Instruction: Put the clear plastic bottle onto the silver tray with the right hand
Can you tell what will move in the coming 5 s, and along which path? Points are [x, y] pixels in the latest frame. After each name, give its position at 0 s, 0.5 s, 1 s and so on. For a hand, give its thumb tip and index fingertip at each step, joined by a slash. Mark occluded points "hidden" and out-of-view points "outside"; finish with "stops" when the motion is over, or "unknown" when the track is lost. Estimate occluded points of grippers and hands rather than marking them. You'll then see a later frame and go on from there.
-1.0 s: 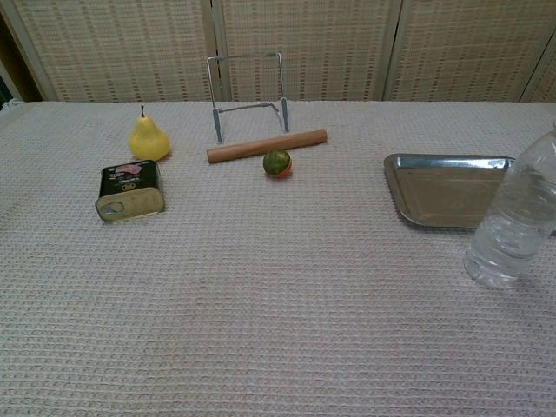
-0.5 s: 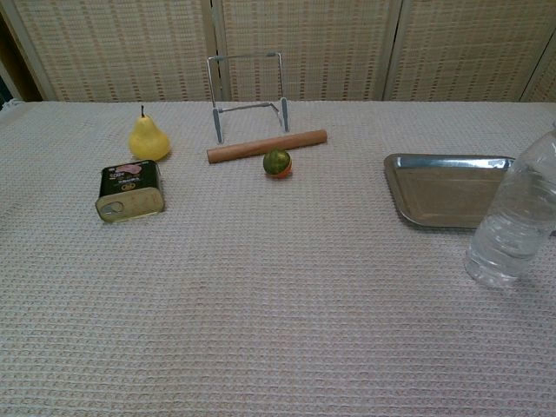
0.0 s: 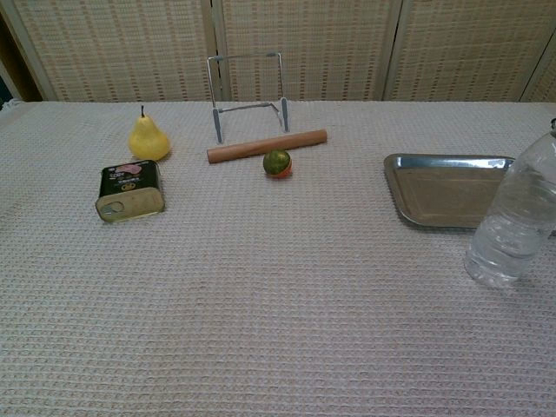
clear plastic bottle: [524, 207] [506, 198] [509, 195] [532, 134] [510, 129] [495, 129] [526, 118] [485, 76] [501, 145] [500, 102] [497, 103]
right hand: [554, 222]/[552, 123] [519, 214]/[480, 120] [511, 197]/[483, 142] [533, 135]/[517, 87] [522, 107]/[504, 64] [516, 101]/[494, 61] [517, 127]/[505, 76] [484, 71]/[470, 17] [493, 143]/[479, 102] [494, 98]/[482, 53] [493, 98]/[482, 58]

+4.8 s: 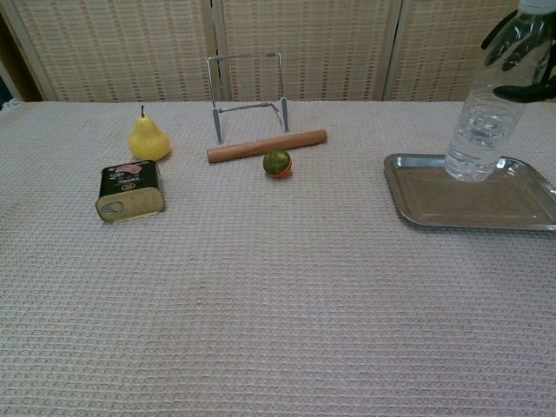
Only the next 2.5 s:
clear plastic bottle: [499, 96] [495, 115] [487, 137] [489, 142] stops
right hand: [493, 91]/[482, 47] [493, 109]/[482, 75] [486, 131]/[472, 98] [492, 140]/[473, 69] [551, 141]/[525, 49] outside

